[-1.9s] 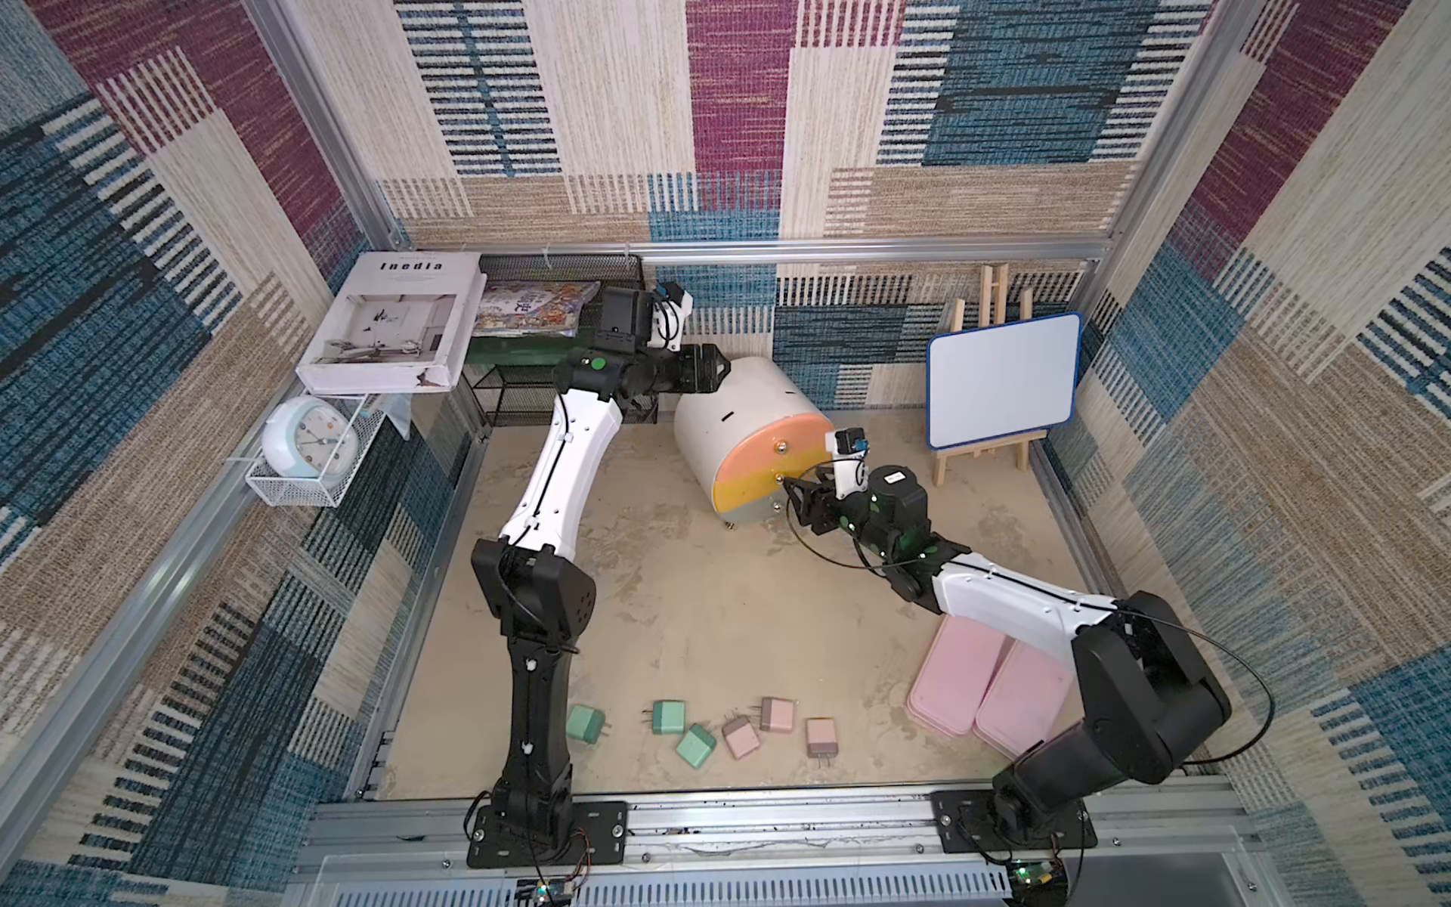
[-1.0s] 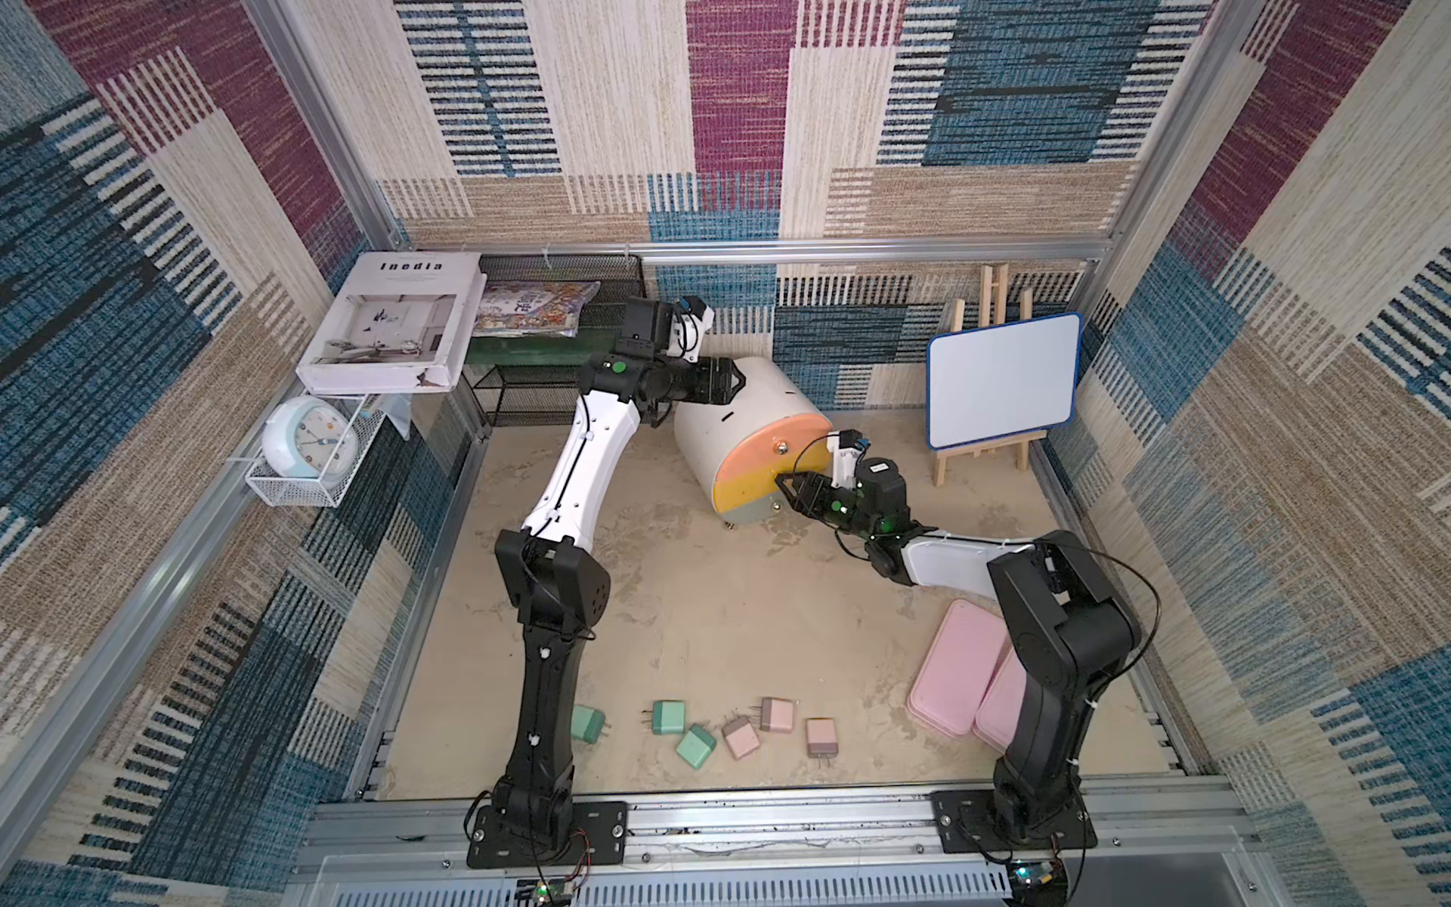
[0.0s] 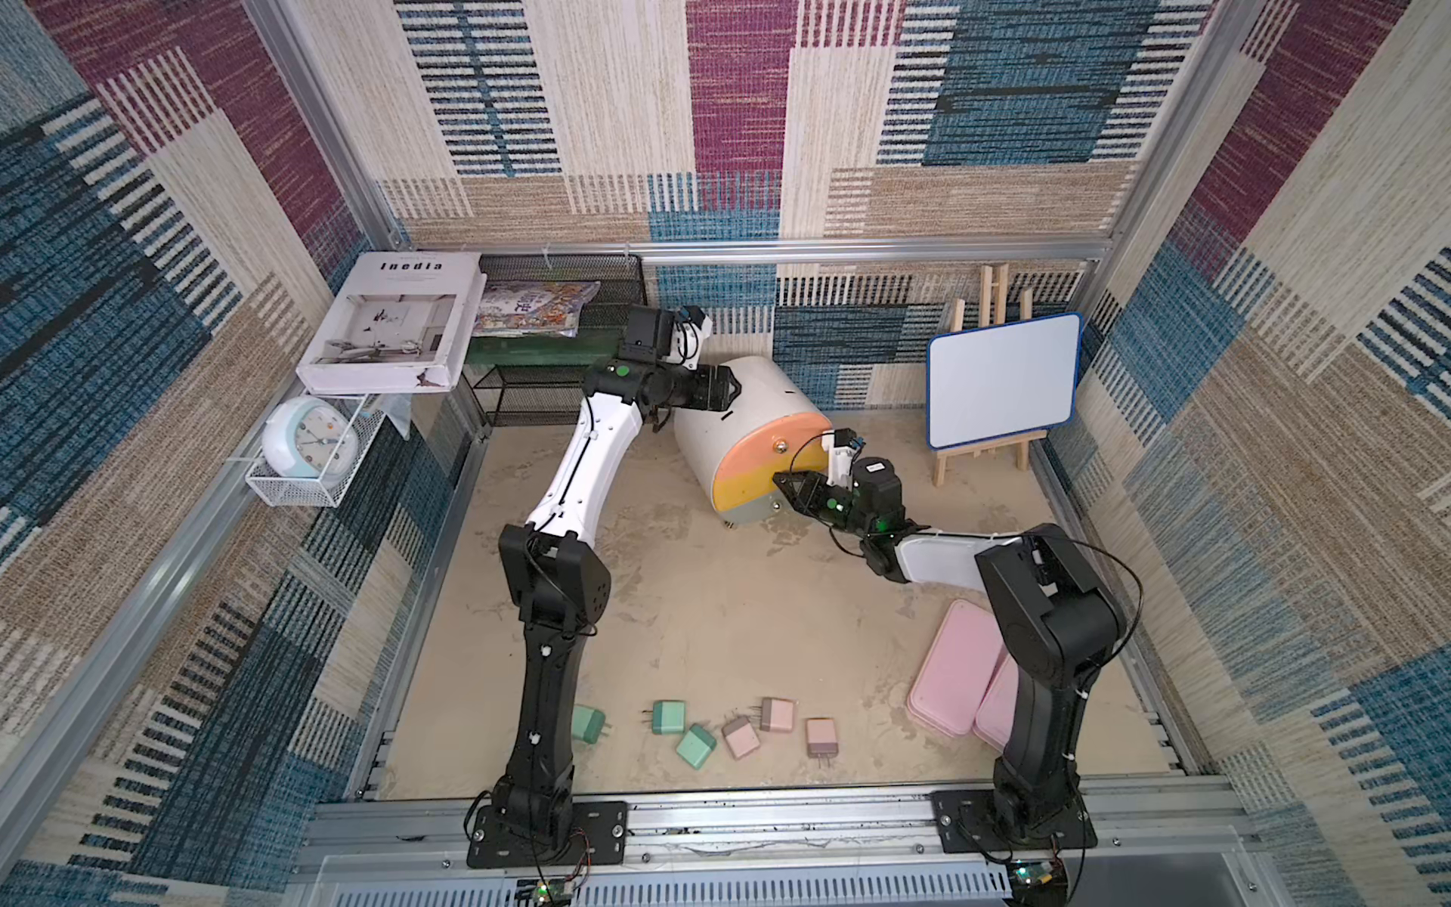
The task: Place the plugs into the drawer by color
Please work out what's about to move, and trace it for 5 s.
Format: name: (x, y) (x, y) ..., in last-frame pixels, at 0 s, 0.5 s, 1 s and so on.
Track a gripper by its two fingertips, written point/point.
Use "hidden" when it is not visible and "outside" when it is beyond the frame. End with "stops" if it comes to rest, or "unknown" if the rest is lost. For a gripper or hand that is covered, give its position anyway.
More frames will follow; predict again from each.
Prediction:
yellow drawer: (762, 460) (764, 467) (773, 479) (780, 493) (782, 497) (782, 497) (782, 497) (782, 497) (777, 498) (761, 506) (757, 508)
robot's left gripper: (701, 386)/(740, 389) (698, 386)/(738, 389) (696, 387)/(736, 389) (695, 387)/(734, 388) (696, 386)/(735, 386) (692, 385)/(733, 383) (684, 416)/(724, 409) (689, 423)/(726, 409) (696, 421)/(729, 404) (697, 418)/(729, 401) (666, 464)/(705, 451)
robot's right gripper: (776, 476)/(782, 478) (780, 483)/(786, 485) (786, 502)/(793, 504) (793, 523)/(800, 525) (794, 527)/(801, 528) (793, 519)/(812, 520) (829, 484)/(855, 481) (831, 402)/(854, 399) (810, 416)/(822, 414) (797, 433)/(810, 429) (800, 492)/(830, 479)

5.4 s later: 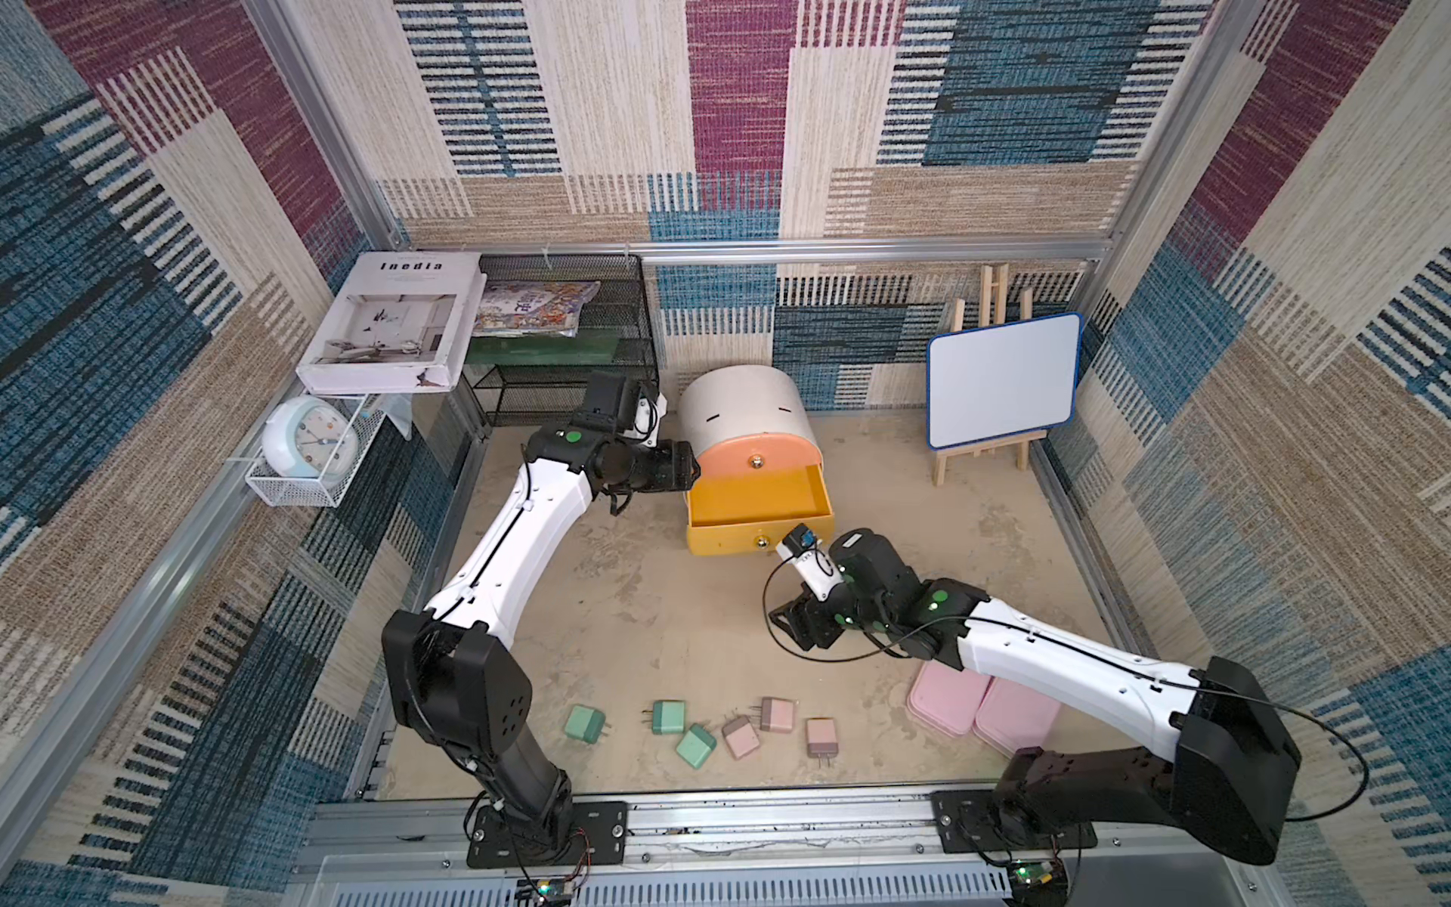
pink plug: (778, 714) (778, 714) (778, 714) (778, 714) (778, 714) (778, 712) (788, 677) hidden hidden hidden (769, 516)
robot's left gripper: (657, 475)/(698, 472) (677, 462)/(714, 466) (693, 452)/(720, 461) (686, 453)/(712, 461) (665, 485)/(702, 489) (665, 488)/(705, 491) (663, 479)/(706, 482) (661, 467)/(708, 470) (665, 477)/(711, 480) stops
robot's right gripper: (772, 617)/(802, 588) (775, 658)/(805, 627) (779, 661)/(809, 629) (774, 679)/(802, 646) (762, 728)/(785, 687) (762, 723)/(778, 694) (769, 681)/(786, 660) (809, 522)/(834, 513) (809, 478)/(834, 472) (805, 483)/(834, 475) (786, 498)/(821, 484)

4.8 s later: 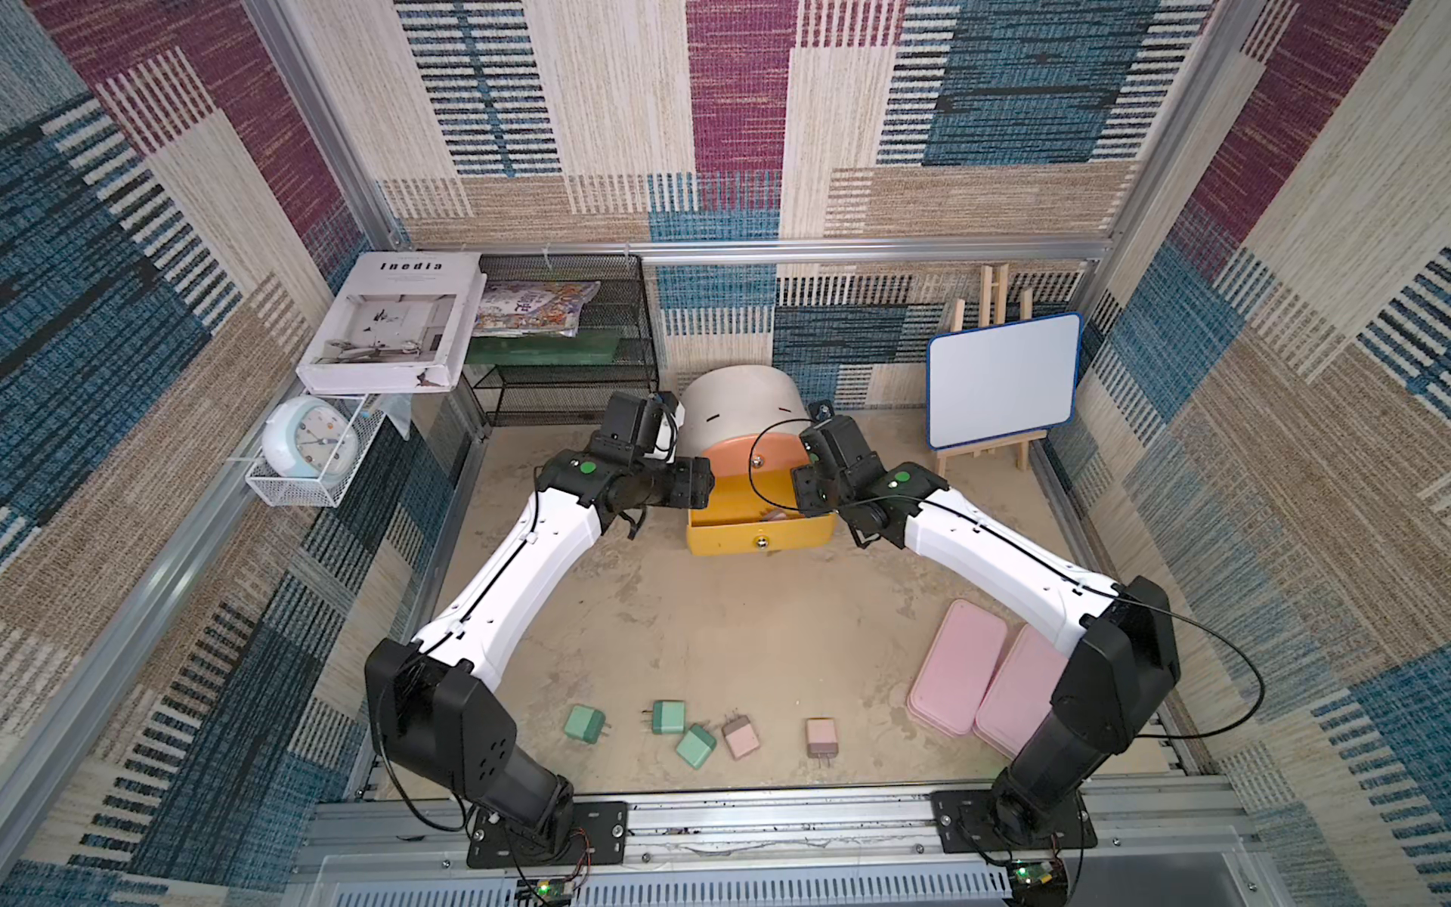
pink plug: (739, 735) (739, 735) (740, 734) (743, 733) hidden hidden hidden hidden (791, 515) stops
robot's right gripper: (800, 481)/(837, 471) (738, 633)/(761, 602) (718, 743)/(738, 701) (731, 744)/(751, 709) (736, 702)/(753, 679) (782, 531)/(807, 520) (810, 488)/(835, 480) (807, 493)/(836, 484) (801, 495)/(839, 484) (802, 579)/(839, 568) (788, 711)/(828, 700)

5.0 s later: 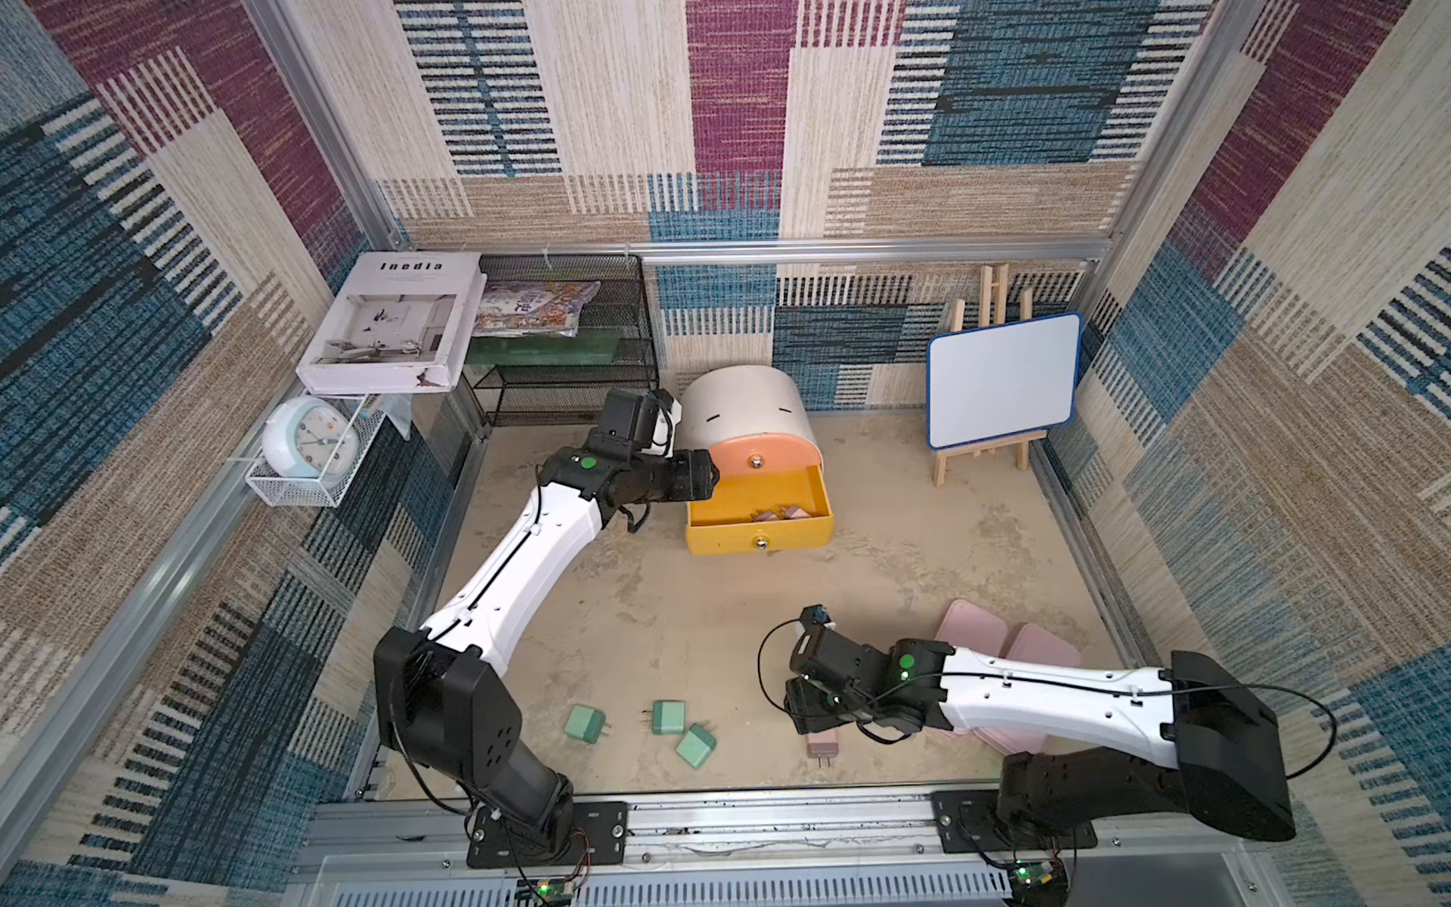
pink plug: (821, 737) (821, 737) (817, 725) (796, 649) hidden hidden hidden (744, 485) (744, 485) (744, 481) hidden
robot's left gripper: (672, 479)/(717, 475) (674, 481)/(718, 478) (674, 482)/(718, 478) (670, 446)/(716, 441) (685, 402)/(728, 398) (689, 418)/(730, 415) stops
robot's right gripper: (788, 706)/(827, 695) (795, 734)/(838, 726) (803, 734)/(830, 729) (776, 609)/(802, 604) (770, 473)/(796, 466) (756, 487)/(780, 480) (749, 504)/(779, 495) (755, 540)/(785, 527) (744, 555)/(773, 547) (748, 527)/(773, 522) (736, 501)/(761, 497)

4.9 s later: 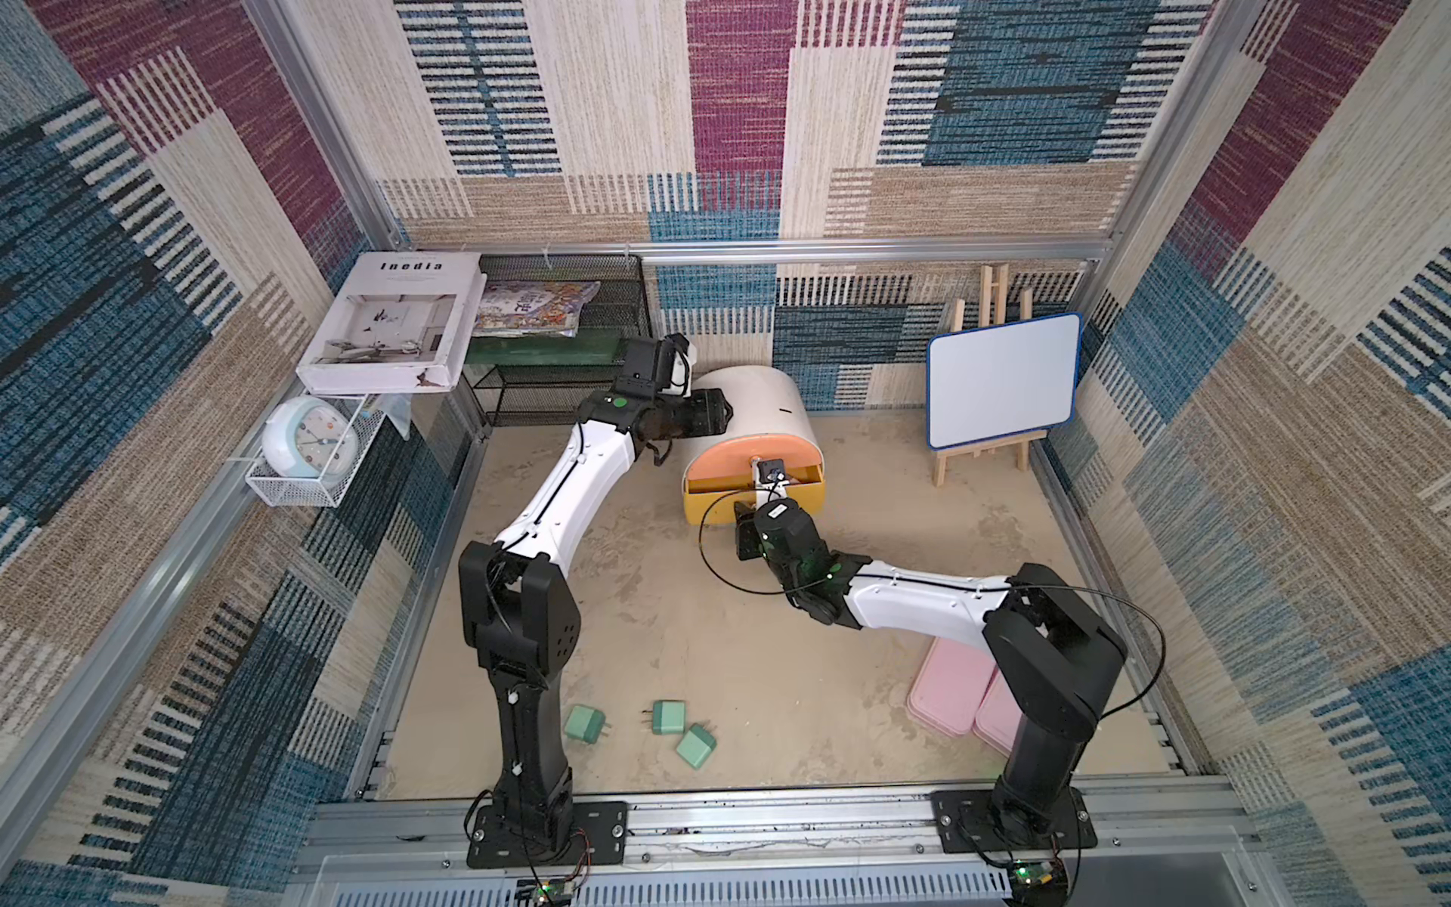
robot's right gripper: (737, 504)/(762, 500) (735, 491)/(756, 487) (736, 484)/(756, 480) (764, 527)/(780, 528) (762, 519)/(772, 525) (758, 514)/(766, 522) (790, 498)/(797, 506) (810, 478)/(817, 486) (779, 507)/(786, 515) (769, 506)/(775, 514) (764, 503)/(769, 510)

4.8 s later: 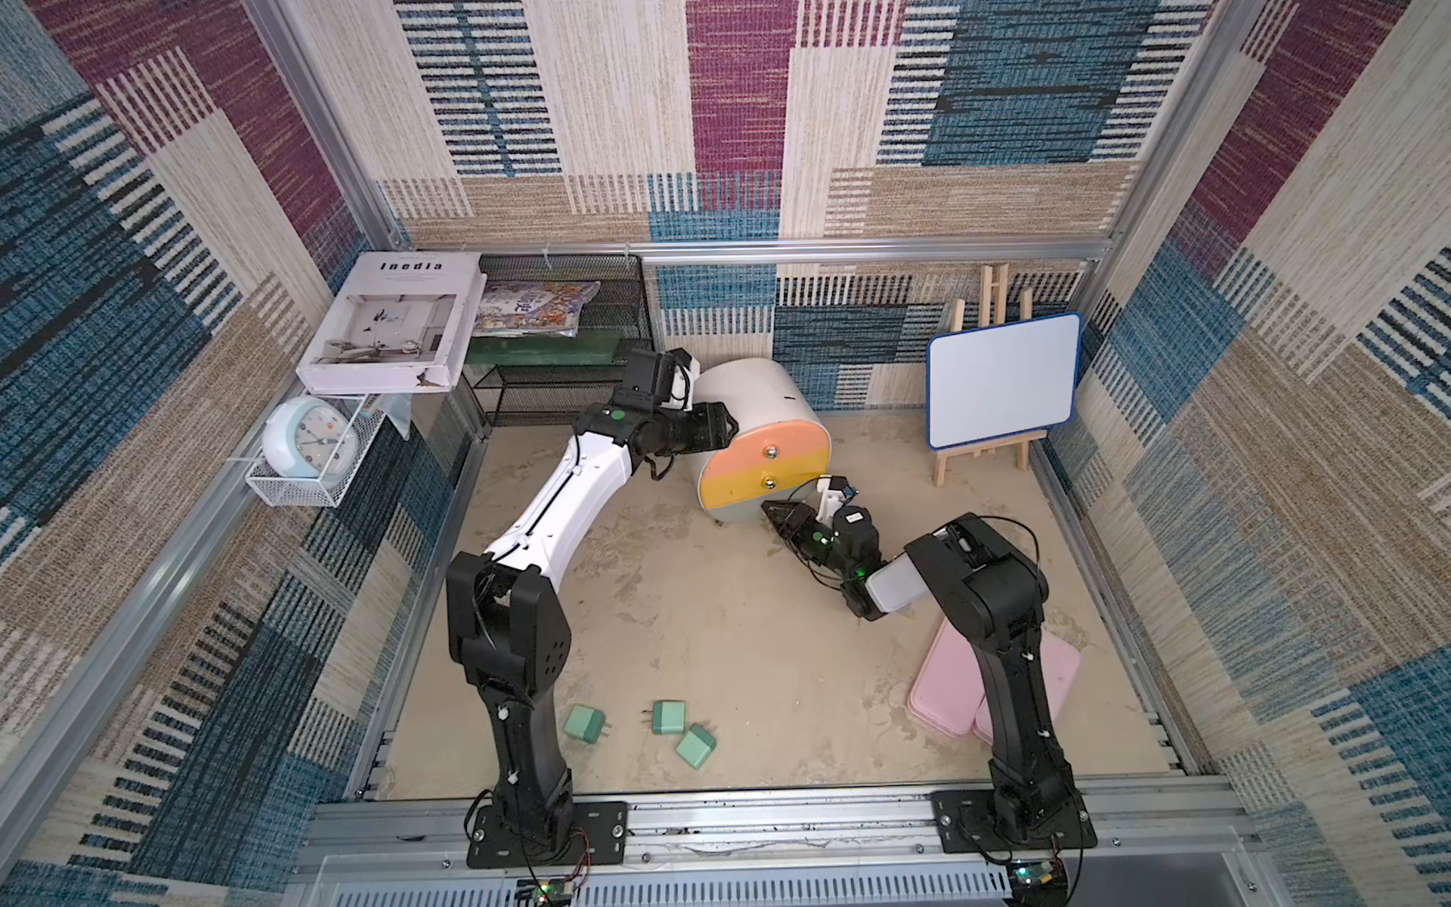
round white drawer cabinet: (759, 440) (766, 445) (773, 451) (776, 454) (779, 458) (782, 465) (782, 467) (782, 467) (782, 464) (775, 453) (769, 444)
yellow drawer: (762, 463) (767, 469) (773, 476) (777, 480) (781, 485) (784, 492) (784, 494) (784, 494) (784, 492) (778, 479) (773, 469)
grey-green drawer: (762, 494) (767, 501) (773, 508) (776, 514) (779, 522) (782, 538) (781, 545) (780, 546) (783, 544) (784, 529) (784, 517)
robot's right gripper: (765, 503)/(771, 511) (767, 506)/(770, 510) (773, 524)/(777, 528) (777, 528)/(782, 533) (778, 543)/(783, 546) (779, 563)/(785, 566) (774, 572)/(787, 577) (803, 547)/(827, 553) (848, 502)/(872, 508) (829, 467)/(849, 469) (808, 470)/(829, 459)

